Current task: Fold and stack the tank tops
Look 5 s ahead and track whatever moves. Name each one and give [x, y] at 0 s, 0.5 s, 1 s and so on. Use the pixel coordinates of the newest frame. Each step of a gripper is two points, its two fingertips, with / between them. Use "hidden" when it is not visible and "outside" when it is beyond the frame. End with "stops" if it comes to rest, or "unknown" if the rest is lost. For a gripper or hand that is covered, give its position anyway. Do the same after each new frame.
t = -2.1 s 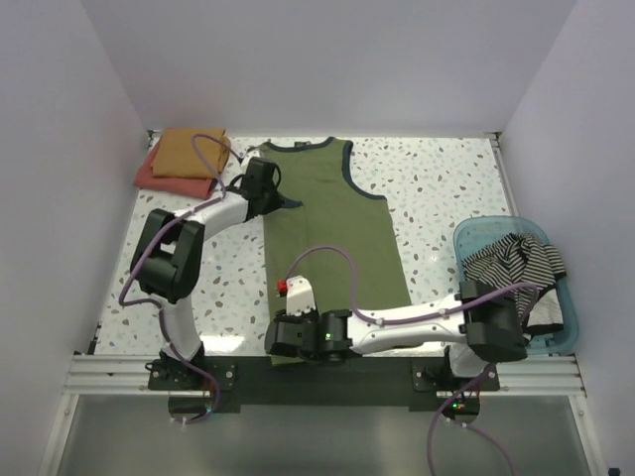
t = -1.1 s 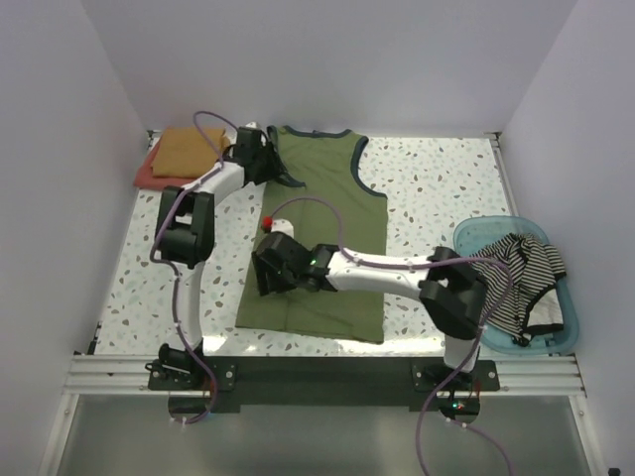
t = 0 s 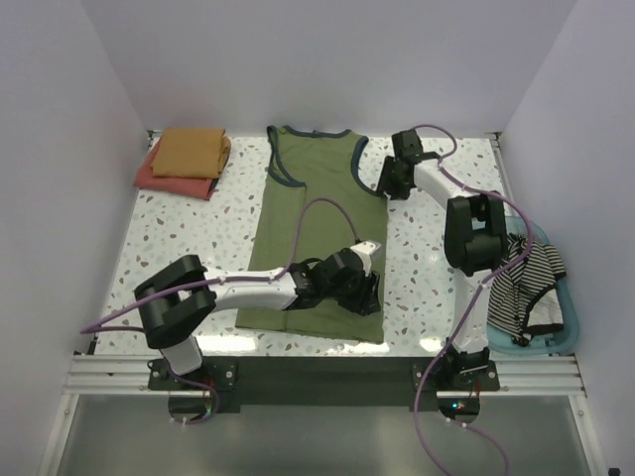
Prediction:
robot's left gripper: [367, 301]/[380, 307] [375, 325]/[386, 333] [379, 335]/[386, 340] [373, 339]/[373, 339] [390, 342]/[390, 342] [369, 334]/[369, 334] [321, 335]/[321, 335] [303, 336]/[303, 336] [288, 330]/[302, 332] [255, 305]/[274, 300] [246, 331]/[264, 325]
robot's right gripper: [379, 194]/[390, 198] [383, 200]/[392, 203] [383, 199]/[391, 202] [385, 199]/[388, 200] [393, 203]/[393, 203] [389, 196]/[389, 196] [335, 187]/[335, 187] [319, 189]/[319, 189] [309, 190]/[322, 193] [327, 223]/[336, 225] [345, 329]/[356, 329]

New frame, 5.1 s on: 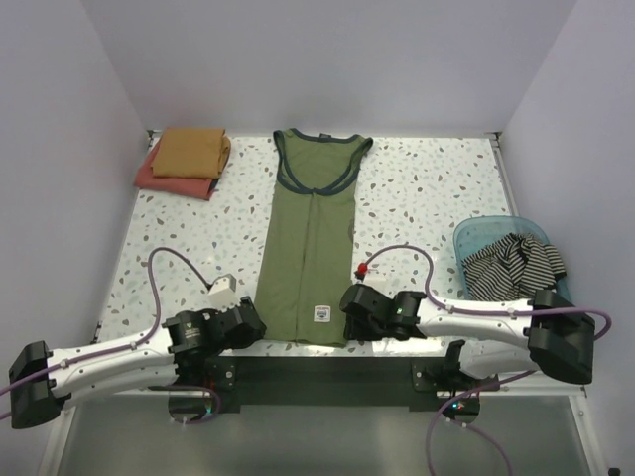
olive green tank top: [312, 239] [312, 239] [312, 239] [314, 242] [317, 253] [317, 234] [316, 218] [316, 208] stops
robot's left gripper: [246, 333]/[264, 327] [252, 331]/[263, 326] [258, 328]/[259, 328] [264, 332]/[265, 332] [279, 350]/[280, 350] [276, 284]/[277, 283] [275, 237]/[276, 237] [282, 204]/[283, 204] [282, 205]/[284, 205] [282, 204]/[284, 204] [280, 199]/[281, 198]
robot's right gripper: [345, 334]/[355, 334] [341, 343]/[352, 344] [334, 340]/[344, 342] [353, 343]/[353, 343] [367, 357]/[367, 357] [366, 295]/[366, 295] [347, 240]/[347, 240] [349, 216]/[349, 216] [351, 205]/[351, 205] [353, 201]/[353, 201] [353, 207]/[353, 207]

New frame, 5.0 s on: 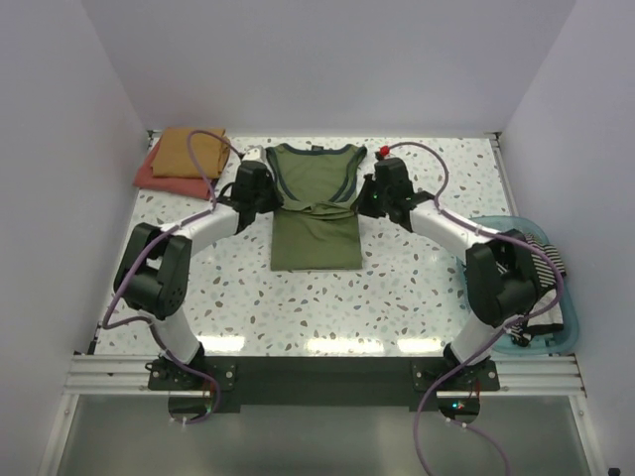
olive green tank top: [316, 208] [316, 208] [316, 208] [316, 208] [316, 208] [316, 208] [316, 208] [316, 208] [316, 208] [319, 227] [323, 257]
robot's left gripper: [280, 199]/[281, 198] [274, 198]/[286, 194] [276, 198]/[278, 197] [294, 222]/[296, 221] [290, 195]/[294, 193] [270, 196]/[278, 192] [257, 222]/[269, 216] [263, 274]/[279, 266] [268, 267]/[278, 260] [281, 264]/[281, 264] [277, 315]/[277, 315]
robot's right gripper: [353, 207]/[353, 207] [343, 196]/[352, 198] [352, 198]/[357, 199] [335, 223]/[336, 223] [337, 206]/[338, 207] [338, 205]/[344, 206] [348, 207]/[360, 209] [354, 262]/[370, 266] [352, 266]/[361, 270] [358, 269]/[358, 269] [365, 322]/[365, 322]

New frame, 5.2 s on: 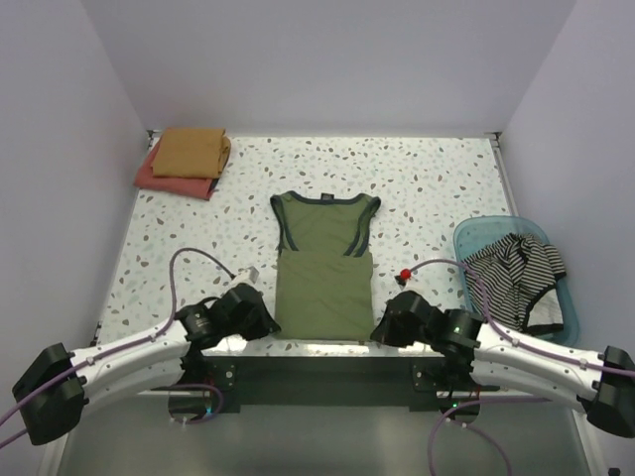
robot's left gripper: [278, 328]/[278, 328] [283, 290]/[294, 288] [348, 206]/[349, 206] [355, 206]/[356, 206] [358, 205]/[359, 205] [357, 203]/[359, 202] [347, 189]/[354, 188] [319, 182]/[325, 180] [277, 181]/[286, 177] [246, 209]/[250, 207] [264, 204]/[266, 204]
robot's right gripper: [372, 337]/[372, 337] [369, 284]/[391, 288] [377, 209]/[390, 215] [374, 199]/[387, 206] [376, 202]/[376, 202] [359, 190]/[359, 190] [361, 196]/[361, 196] [349, 197]/[349, 197] [345, 194]/[354, 198] [338, 179]/[348, 182] [294, 202]/[294, 202]

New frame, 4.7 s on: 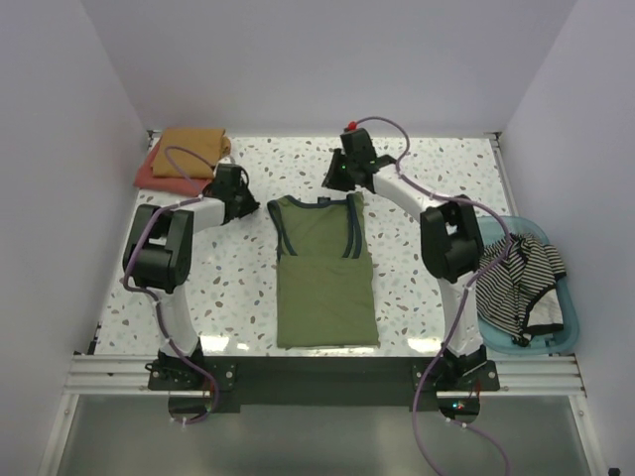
olive green tank top: [324, 273] [324, 273] [325, 273] [324, 267] [323, 265] [323, 264] [322, 263] [322, 263] [323, 262] [324, 255] [324, 255]
robot's left gripper: [255, 206]/[257, 205] [269, 203]/[270, 203] [280, 201]/[281, 201] [288, 193]/[290, 192] [290, 191]/[291, 190] [298, 198]/[299, 197] [302, 193]/[304, 191] [310, 183]/[313, 182] [309, 186]/[311, 185] [305, 179]/[310, 176] [300, 160]/[311, 154]
robot's right gripper: [322, 185]/[325, 186] [290, 206]/[290, 206] [283, 201]/[284, 201] [291, 187]/[292, 189] [292, 182]/[294, 186] [298, 172]/[301, 179] [307, 176]/[312, 184] [320, 162]/[325, 168] [352, 193]/[355, 194] [347, 185]/[350, 186] [347, 172]/[355, 174]

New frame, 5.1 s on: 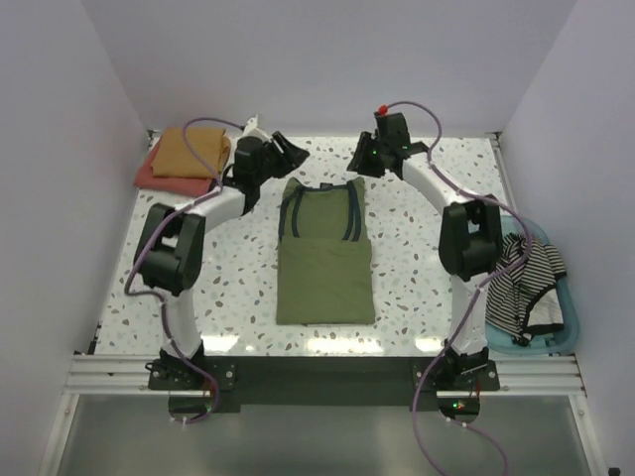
olive green tank top: [324, 255] [324, 255] [324, 255] [324, 255] [324, 255] [326, 260] [327, 272] [325, 264] [323, 242] [321, 230] [320, 229]
robot's left gripper: [297, 160]/[308, 154] [286, 281]/[298, 277] [273, 329]/[286, 324] [275, 328]/[286, 321] [277, 324]/[285, 317] [284, 321]/[284, 321] [297, 344]/[297, 344] [283, 300]/[283, 300] [279, 222]/[279, 222] [274, 190]/[284, 184] [257, 199]/[275, 189]
robot's right gripper: [349, 169]/[358, 171] [372, 279]/[383, 281] [378, 316]/[391, 321] [367, 315]/[378, 321] [364, 319]/[369, 322] [372, 319]/[372, 319] [373, 336]/[373, 336] [364, 292]/[364, 292] [357, 219]/[357, 219] [346, 183]/[363, 190] [329, 215]/[349, 217]

